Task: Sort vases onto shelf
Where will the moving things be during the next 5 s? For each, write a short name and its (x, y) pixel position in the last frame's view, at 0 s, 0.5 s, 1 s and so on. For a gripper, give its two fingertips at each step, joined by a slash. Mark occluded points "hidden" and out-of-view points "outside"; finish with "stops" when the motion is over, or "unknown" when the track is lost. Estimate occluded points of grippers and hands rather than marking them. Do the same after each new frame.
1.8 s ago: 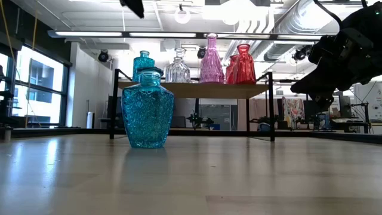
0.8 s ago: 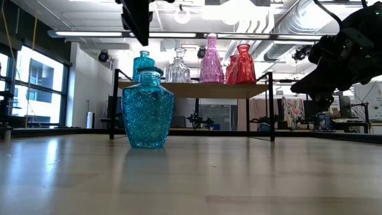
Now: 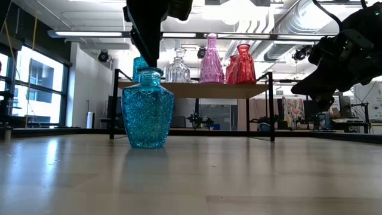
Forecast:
large teal embossed glass vase: (148, 109) (150, 109) (149, 109) (146, 108) (143, 88) (141, 68) (144, 59) (143, 49) (128, 42) (126, 45) (134, 53)
robot's left gripper: (154, 69)/(156, 61) (154, 81)/(156, 75) (154, 81)/(154, 79) (151, 81)/(151, 81) (148, 65)/(149, 64) (139, 43)/(139, 42) (145, 37)/(145, 36) (141, 28)/(141, 27) (134, 19)/(134, 19) (118, 24)/(119, 23) (133, 33)/(133, 32)

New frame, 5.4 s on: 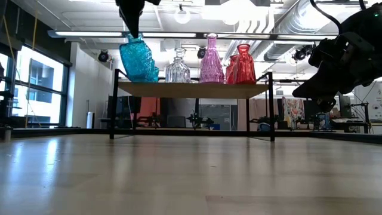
robot's left gripper: (136, 39)/(136, 38) (135, 40)/(136, 40) (138, 40)/(138, 40) (138, 44)/(139, 43) (139, 44)/(140, 43) (142, 43)/(144, 43) (144, 43)/(146, 43) (144, 43)/(146, 43) (143, 33)/(146, 32) outside (93, 5)/(95, 1)

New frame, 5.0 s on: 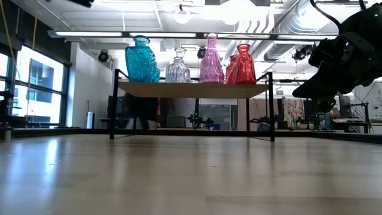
robot's left gripper: (93, 5)/(95, 1) (100, 25)/(100, 20) (102, 42)/(100, 37) (98, 69)/(95, 65) (96, 62)/(94, 57) (94, 46)/(91, 40) stops
robot's right gripper: (294, 94)/(294, 94) (294, 94)/(294, 94) (294, 94)/(294, 94) (294, 94)/(294, 94) (294, 94)/(294, 94) (297, 82)/(297, 82) (299, 56)/(299, 56) stops

